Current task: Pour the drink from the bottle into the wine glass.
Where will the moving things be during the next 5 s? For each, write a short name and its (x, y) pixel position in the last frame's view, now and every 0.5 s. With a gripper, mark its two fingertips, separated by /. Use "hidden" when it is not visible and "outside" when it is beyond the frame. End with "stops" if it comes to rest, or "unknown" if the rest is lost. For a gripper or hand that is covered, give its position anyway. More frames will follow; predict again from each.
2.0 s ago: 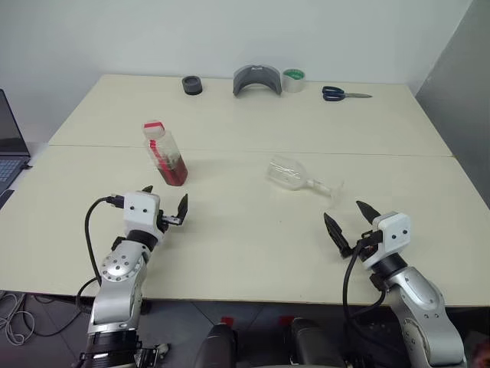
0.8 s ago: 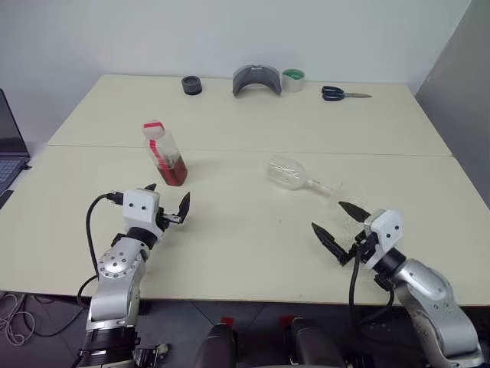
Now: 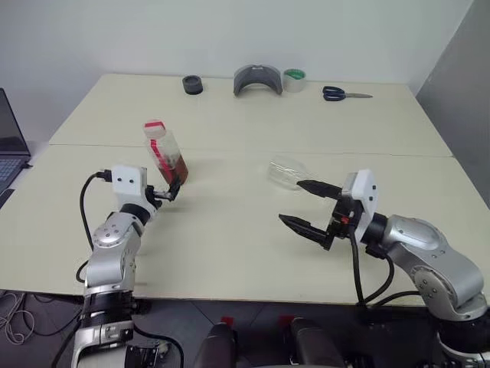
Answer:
clear bottle with red drink: (166, 154) (166, 154) (166, 154) (166, 154) (167, 154) (189, 161) (243, 179) (267, 189) stops
bottle cap with red stripe: (154, 128) (154, 128) (154, 128) (154, 128) (155, 128) (182, 135) (237, 152) (266, 163) (269, 164) (270, 165) (272, 167)
left gripper: (143, 169)/(179, 176) (149, 146)/(185, 153) (150, 138)/(186, 143) (148, 135)/(185, 140) (152, 134)/(186, 139) (181, 141)/(203, 147) (244, 157)/(260, 168) (279, 171)/(287, 183) (281, 172)/(288, 186) (283, 174)/(289, 189) (285, 175)/(290, 190)
right gripper: (279, 215)/(296, 183) (269, 215)/(285, 180) (264, 210)/(281, 175) (264, 209)/(280, 174) (264, 209)/(280, 175) (268, 202)/(286, 169) (278, 186)/(302, 155) (254, 176)/(280, 147) (252, 166)/(277, 143) (255, 167)/(268, 153) (262, 175)/(271, 154)

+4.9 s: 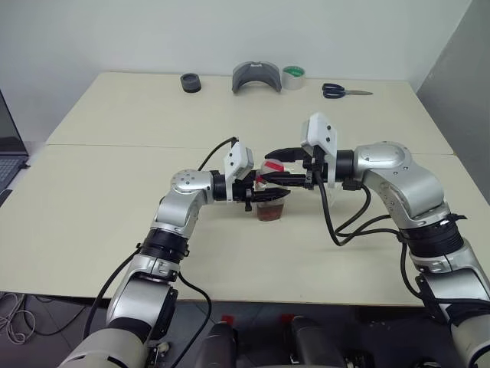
clear bottle with red drink: (270, 192) (268, 185) (267, 183) (268, 184) (270, 186) (268, 183) (268, 179) stops
bottle cap with red stripe: (273, 169) (269, 159) (268, 157) (270, 158) (273, 160) (271, 158) (271, 154) stops
left gripper: (286, 176)/(291, 192) (283, 168)/(288, 182) (282, 167)/(287, 181) (283, 168)/(289, 183) (285, 170)/(290, 186) (283, 168)/(288, 182) (283, 164)/(289, 179) stops
right gripper: (260, 176)/(265, 156) (269, 172)/(294, 143) (256, 158)/(288, 137) (254, 160)/(276, 143) (255, 166)/(264, 150) (254, 157)/(279, 137) (251, 153)/(281, 136) (252, 150)/(273, 139) (252, 164)/(263, 143) (249, 165)/(268, 134) (252, 157)/(277, 128)

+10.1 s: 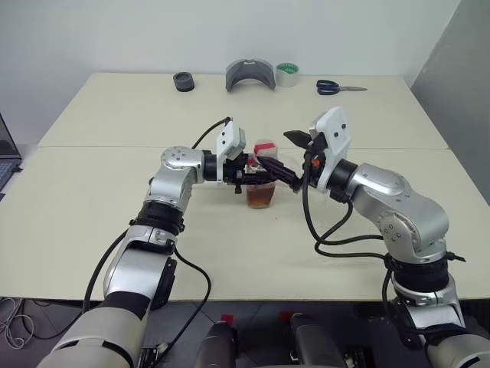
clear bottle with red drink: (262, 176) (261, 177) (262, 178) (263, 179) (253, 179) (247, 174) (220, 155) (201, 150) (174, 148) (161, 147) (160, 147)
bottle cap with red stripe: (265, 149) (265, 151) (266, 152) (266, 146) (351, 163) (382, 216) (390, 206) (375, 211) hidden hidden (371, 212)
left gripper: (277, 162)/(282, 176) (277, 163)/(282, 178) (278, 164)/(282, 178) (279, 166)/(283, 180) (267, 163)/(273, 178) (257, 157)/(266, 170) (222, 135)/(237, 145) (198, 130)/(216, 137) (165, 128)/(187, 133) (141, 128)/(175, 132) (140, 141)/(176, 147)
right gripper: (256, 156)/(283, 133) (248, 157)/(274, 136) (251, 155)/(270, 140) (253, 152)/(268, 134) (337, 161)/(358, 154) (354, 216)/(385, 207) (368, 217)/(410, 200) (348, 200)/(381, 184) (280, 188)/(305, 165) (246, 188)/(269, 162) (238, 190)/(260, 164)

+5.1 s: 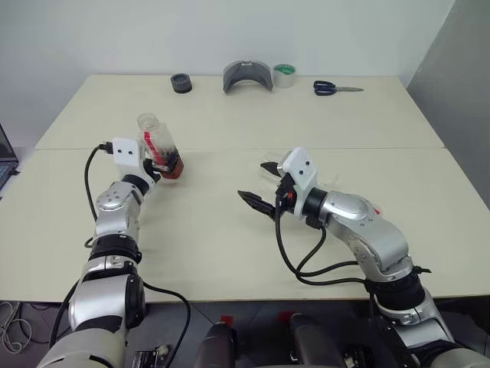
clear wine glass: (296, 175) (296, 175) (296, 175) (296, 175) (296, 175) (296, 171) (296, 166) (295, 139) (302, 153) (309, 167) (294, 164)
left gripper: (141, 144)/(177, 150) (139, 158)/(175, 164) (171, 179)/(200, 190) (212, 185)/(236, 203) (235, 182)/(256, 205) (239, 183)/(259, 206) (236, 186)/(256, 208) (224, 178)/(244, 197) (226, 179)/(245, 200) (226, 181)/(245, 202) (215, 179)/(235, 199)
right gripper: (237, 191)/(260, 165) (240, 201)/(263, 174) (270, 190)/(301, 167) (288, 188)/(315, 161) (296, 192)/(313, 164) (300, 186)/(311, 168) (301, 176)/(305, 170) (298, 157)/(304, 155) (303, 172)/(309, 169) (306, 186)/(312, 184) (289, 179)/(296, 178)

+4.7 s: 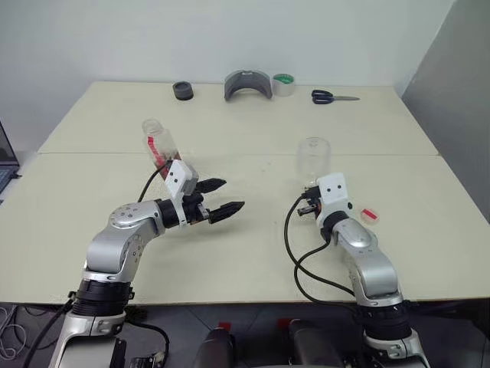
clear wine glass: (312, 173) (282, 157) (267, 152) (266, 153) (266, 153) (268, 154) (272, 154) (275, 154) stops
left gripper: (227, 182)/(245, 202) (207, 178)/(229, 197) (196, 174)/(221, 194) (196, 164)/(222, 185) (194, 163)/(220, 184) (179, 176)/(207, 192) (154, 183)/(186, 191) (145, 174)/(177, 181) (153, 159)/(182, 168) (150, 152)/(180, 160) (147, 146)/(177, 153)
right gripper: (308, 192)/(314, 189) (277, 171)/(283, 170) (260, 165)/(270, 163) (248, 170)/(272, 161) (251, 180)/(278, 165) (259, 198)/(281, 181) (251, 220)/(269, 194) (241, 230)/(257, 197) (238, 228)/(253, 194) (237, 224)/(252, 190) (236, 220)/(252, 186)

